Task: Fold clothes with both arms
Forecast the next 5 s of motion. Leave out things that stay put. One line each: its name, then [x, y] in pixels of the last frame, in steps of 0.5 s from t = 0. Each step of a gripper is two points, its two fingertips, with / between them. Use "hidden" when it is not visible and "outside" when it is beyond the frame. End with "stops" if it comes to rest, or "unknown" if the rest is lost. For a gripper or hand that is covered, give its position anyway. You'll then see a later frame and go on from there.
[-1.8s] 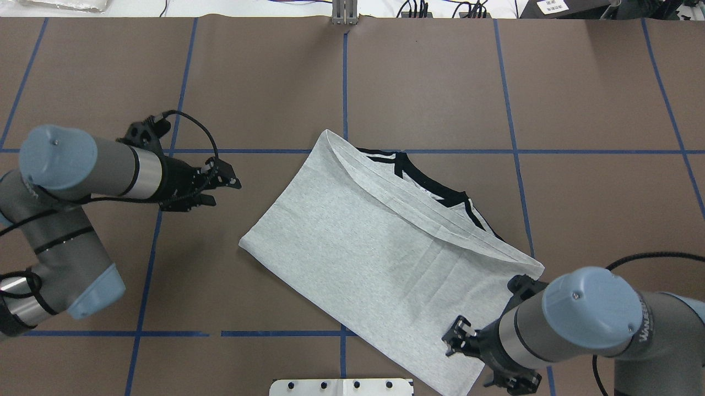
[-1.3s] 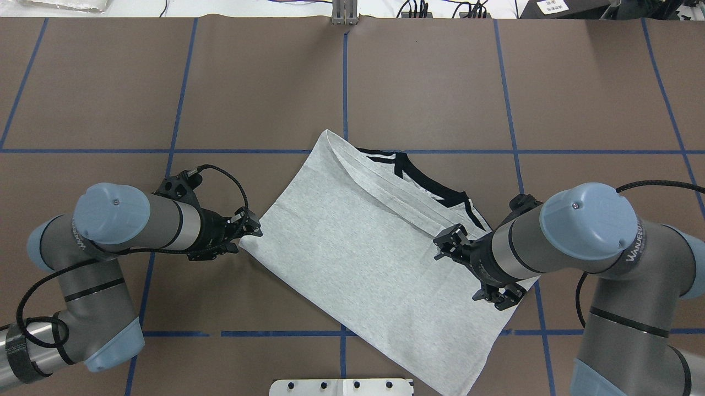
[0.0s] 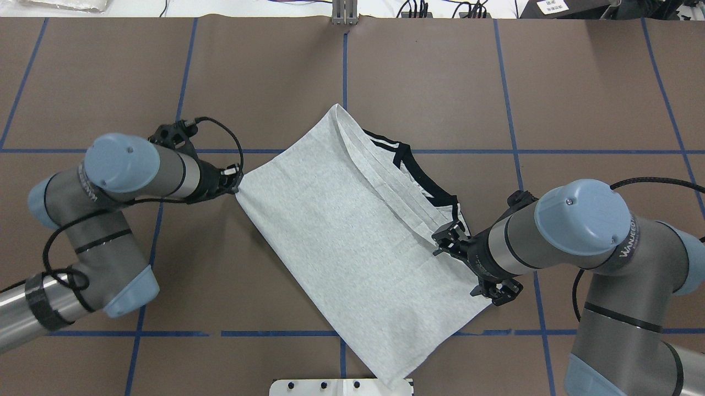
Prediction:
grey shirt with black trim: [365, 236] [348, 217] [332, 198] [318, 183] stops
robot's left gripper: [236, 189]/[236, 189] [240, 108]/[240, 108] [253, 72]/[254, 72] [241, 77]/[260, 66] [224, 96]/[245, 84] [217, 100]/[238, 87] [218, 101]/[238, 88] [217, 101]/[239, 87] [216, 102]/[238, 89] [215, 104]/[236, 91] [205, 111]/[227, 98]
robot's right gripper: [437, 253]/[471, 290] [435, 248]/[469, 284] [433, 242]/[466, 278] [418, 222]/[450, 257] [402, 233]/[442, 256] [385, 264]/[429, 274] [376, 272]/[420, 276] [371, 265]/[413, 259] [395, 238]/[435, 226] [407, 229]/[449, 221] [367, 201]/[407, 194]

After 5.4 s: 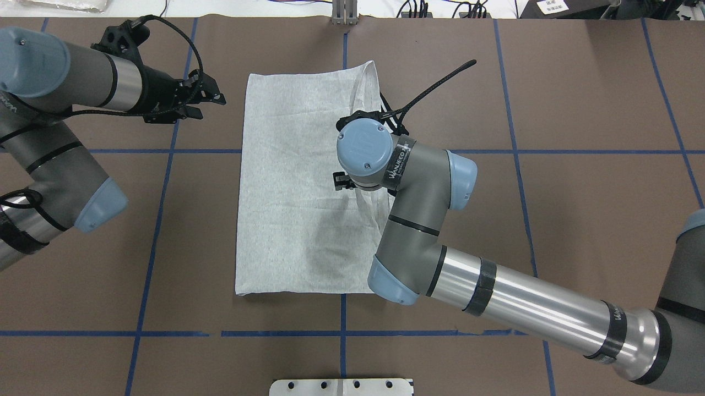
robot's right gripper: [353, 186]/[391, 178] [373, 175]/[411, 165] [406, 169]/[443, 157] [384, 166]/[425, 164] [365, 209]/[402, 230] [361, 244]/[391, 276] [364, 257]/[393, 289] [366, 259]/[395, 291] [366, 260]/[389, 286] [372, 271]/[374, 274] [370, 269]/[372, 271]

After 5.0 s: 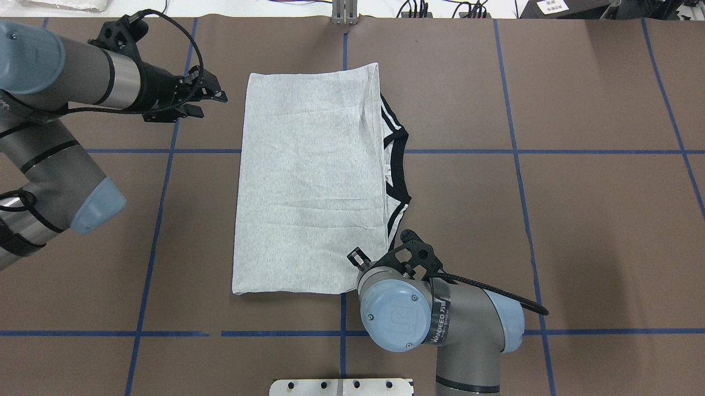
grey shirt with black trim: [317, 181] [317, 181] [318, 184] [318, 185] [318, 185] [318, 185] [319, 185] [319, 186] [325, 189] [335, 212] [339, 221]
robot's left gripper: [203, 112]/[225, 98] [203, 113]/[225, 98] [208, 150]/[229, 132] [214, 242]/[238, 219] [219, 292]/[246, 263] [231, 298]/[255, 272] [234, 302]/[256, 280] [245, 297]/[249, 292] [265, 296]/[266, 295] [288, 319]/[289, 317] [290, 320]/[291, 319]
robot's right gripper: [370, 269]/[372, 271] [370, 264]/[372, 266] [372, 271]/[374, 273] [372, 272]/[374, 274] [374, 273]/[376, 275] [374, 273]/[376, 275] [373, 273]/[375, 275] [373, 273]/[375, 275] [382, 273]/[384, 275] [398, 295]/[400, 297] [407, 289]/[409, 292]

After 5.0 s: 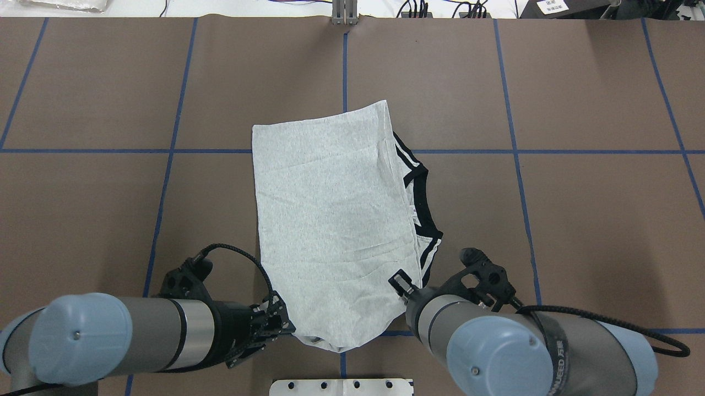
grey shirt with black trim: [339, 223] [334, 191] [335, 179] [334, 171] [334, 166] stops
robot's left gripper: [291, 323]/[292, 322] [266, 233]/[267, 232] [261, 172]/[262, 171] [257, 137]/[259, 136] [237, 106]/[244, 100] [219, 95]/[238, 81] [158, 93]/[182, 90] [41, 93]/[74, 105] outside outside outside
robot's right gripper: [406, 292]/[408, 295] [406, 216]/[408, 218] [384, 148]/[386, 150] [370, 116]/[372, 118] [380, 85]/[390, 92] [418, 42]/[454, 57] [501, 56]/[539, 63] [611, 73]/[652, 78] [693, 86]/outside outside [681, 113]/outside

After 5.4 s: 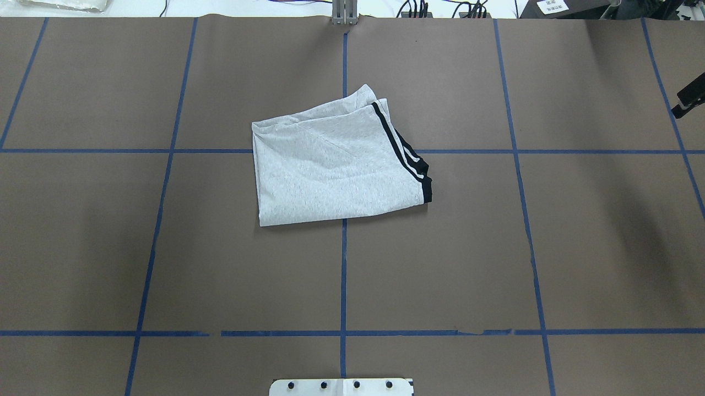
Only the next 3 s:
robot's right gripper: [676, 116]/outside [676, 122]/outside [676, 122]/outside [697, 122]/outside outside outside outside

